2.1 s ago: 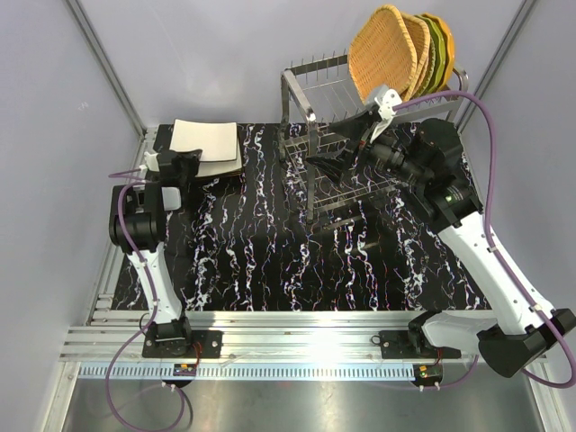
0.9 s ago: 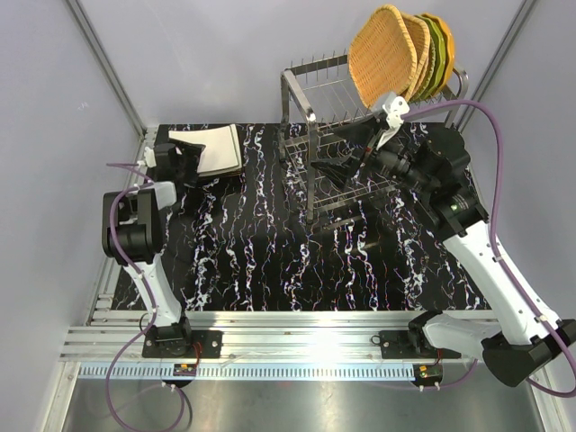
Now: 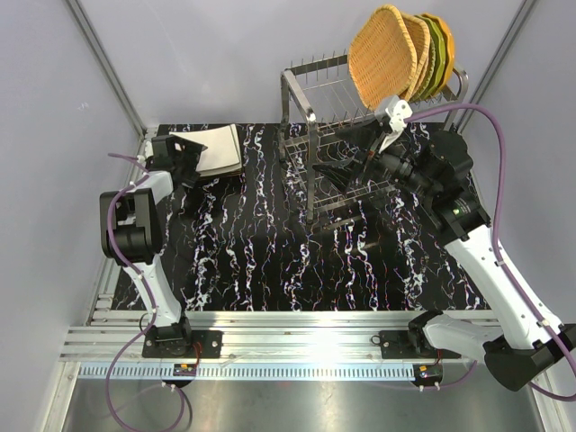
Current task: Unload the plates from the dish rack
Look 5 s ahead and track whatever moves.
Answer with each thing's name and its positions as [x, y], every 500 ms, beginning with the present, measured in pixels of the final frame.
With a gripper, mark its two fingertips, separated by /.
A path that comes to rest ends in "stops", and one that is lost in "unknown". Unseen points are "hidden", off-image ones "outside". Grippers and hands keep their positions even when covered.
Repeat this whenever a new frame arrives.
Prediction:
robot's left gripper: [199, 174]/[205, 148] [201, 173]/[204, 149] [202, 175]/[202, 150] [202, 194]/[203, 169] [199, 195]/[202, 169] [195, 184]/[198, 158] [192, 179]/[195, 153] [191, 182]/[196, 156] [188, 192]/[195, 167] [183, 199]/[198, 179] [182, 210]/[204, 202]
robot's right gripper: [315, 163]/[335, 133] [315, 163]/[336, 133] [315, 163]/[336, 134] [315, 163]/[336, 133] [315, 164]/[336, 134] [317, 164]/[338, 134] [318, 164]/[340, 134] [321, 166]/[343, 135] [329, 154]/[354, 123] [355, 80]/[392, 60] [367, 64]/[403, 53]

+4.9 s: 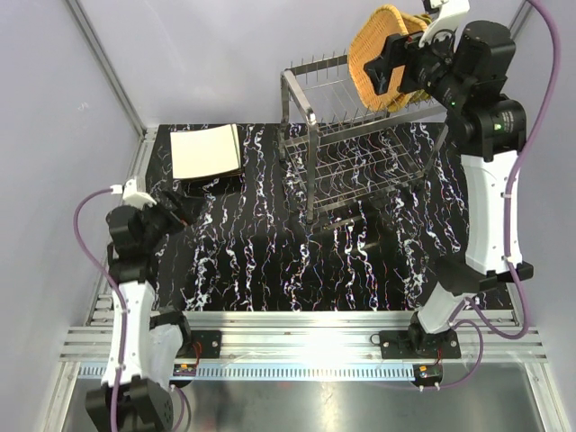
square woven plate: [383, 58] [383, 58] [383, 58] [383, 58] [382, 58] [382, 58] [381, 58] [382, 55] [387, 43] [395, 34] [393, 30]
robot's left gripper: [182, 208]/[203, 199] [184, 219]/[207, 212] [185, 223]/[208, 216] [185, 225]/[208, 218] [182, 225]/[205, 216] [184, 227]/[205, 215] [184, 222]/[204, 211] [183, 219]/[204, 208] [184, 219]/[204, 208] [186, 214]/[205, 203] [190, 209]/[206, 199]
robot's right gripper: [366, 65]/[403, 54] [384, 49]/[416, 45] [398, 40]/[421, 45] [396, 46]/[419, 46] [398, 48]/[413, 45] [405, 49]/[409, 48] [405, 48]/[408, 47] [407, 42]/[409, 41] [413, 30]/[416, 28] [418, 22]/[421, 21] [419, 9]/[423, 9]

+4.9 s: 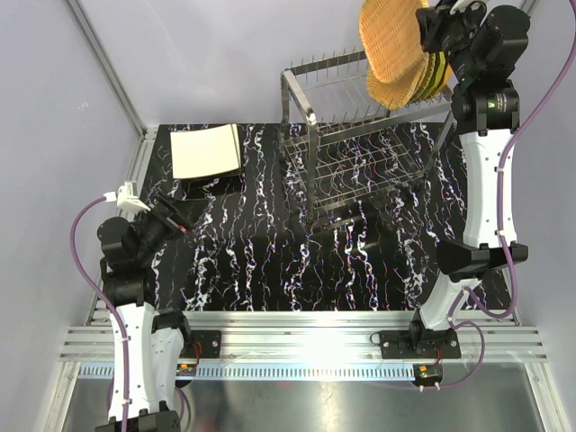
square woven plate: [394, 29] [382, 36] [367, 39] [340, 54] [315, 83] [296, 115] [287, 134] [247, 157] [243, 195] [251, 210] [260, 205]
robot's left gripper: [190, 210]/[206, 200] [193, 203]/[207, 194] [198, 194]/[208, 186] [223, 176]/[228, 171] [255, 154]/[260, 146] [265, 149]/[269, 139] [265, 144]/[265, 143] [224, 170]/[225, 169] [226, 211]/[226, 210] [235, 220]/[236, 219] [242, 205]/[243, 204]
robot's right gripper: [420, 10]/[424, 9] [412, 14]/[415, 14] [405, 15]/[407, 15] [383, 33]/[384, 34] [351, 63]/[352, 64] [328, 94]/[329, 95] [324, 102]/[328, 103] [334, 119]/[354, 103] [358, 135]/[385, 117] [364, 146]/[391, 129] [365, 148]/[393, 132]

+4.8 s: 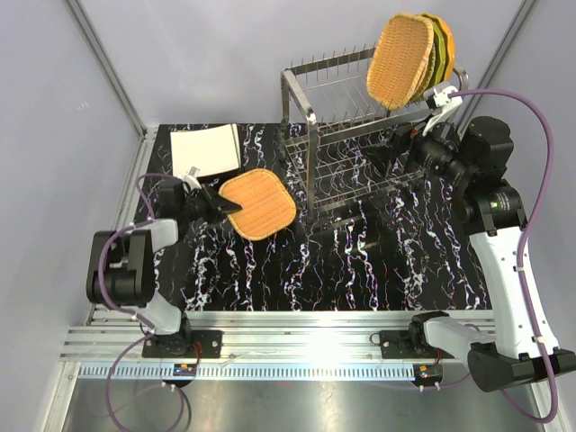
robot's left gripper: [240, 207]/[241, 206] [246, 209]/[248, 207] [234, 215]/[250, 201] [209, 208]/[231, 197] [178, 206]/[205, 194] [171, 213]/[198, 201] [169, 221]/[197, 209] stops
robot's right gripper: [364, 148]/[392, 132] [366, 147]/[394, 131] [367, 143]/[396, 127] [373, 117]/[405, 102] [382, 93]/[417, 81] [389, 73]/[425, 67] [405, 64]/[431, 69] [402, 67]/[422, 72] [403, 66]/[419, 69] [402, 70]/[410, 71] [405, 68]/[408, 68]

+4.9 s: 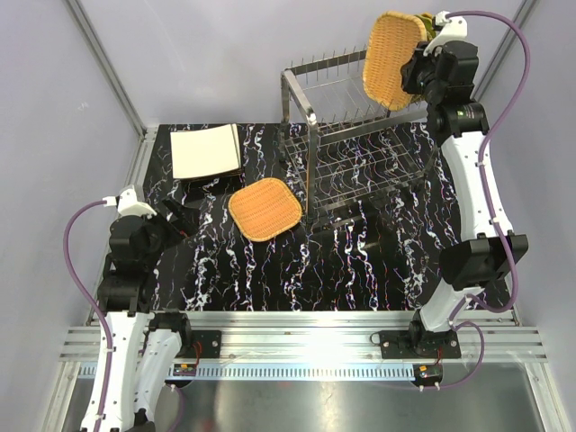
square woven plate: [394, 60] [399, 49] [403, 37] [398, 35] [375, 52] [346, 90] [323, 129] [312, 154] [308, 167] [304, 180] [273, 197]
robot's left gripper: [171, 222]/[198, 210] [170, 222]/[197, 209] [174, 218]/[201, 206] [188, 203]/[211, 197] [202, 186]/[216, 182] [237, 185]/[248, 184] [253, 181]/[264, 181] [266, 182]/[276, 182] [272, 183]/[278, 182] [276, 185]/[276, 185] [247, 203]/[247, 203]
robot's right gripper: [404, 68]/[408, 68] [423, 33]/[426, 34] [425, 25]/[428, 25] [414, 30]/[417, 30] [390, 51]/[392, 51] [361, 90]/[362, 90] [338, 128]/[339, 128] [326, 157]/[327, 157] [321, 167]/[322, 167] [319, 171]/[320, 171] [318, 177]/[335, 162]

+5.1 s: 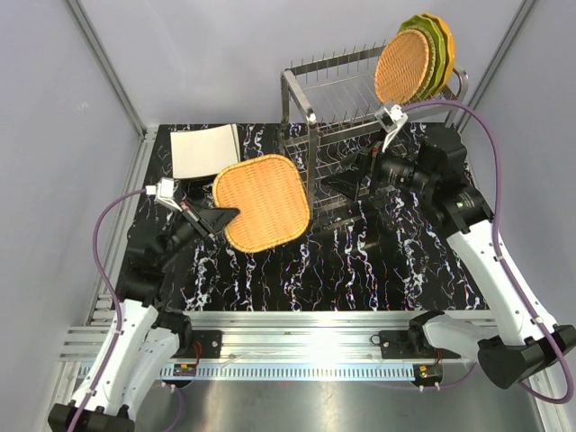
robot's left gripper: [237, 208]/[238, 208] [231, 214]/[232, 214] [232, 207]/[233, 206] [233, 201]/[233, 201] [237, 207]/[238, 206] [242, 211]/[243, 210] [243, 210]/[246, 205] [234, 212]/[248, 196] [219, 221]/[239, 207] [185, 208]/[213, 196] [172, 220]/[200, 207]
robot's right gripper: [323, 179]/[340, 162] [331, 181]/[351, 165] [337, 180]/[358, 166] [339, 179]/[360, 165] [340, 179]/[361, 166] [340, 180]/[361, 167] [340, 180]/[361, 167] [340, 180]/[361, 167] [342, 177]/[365, 163] [357, 132]/[387, 117] [391, 82]/[427, 79]

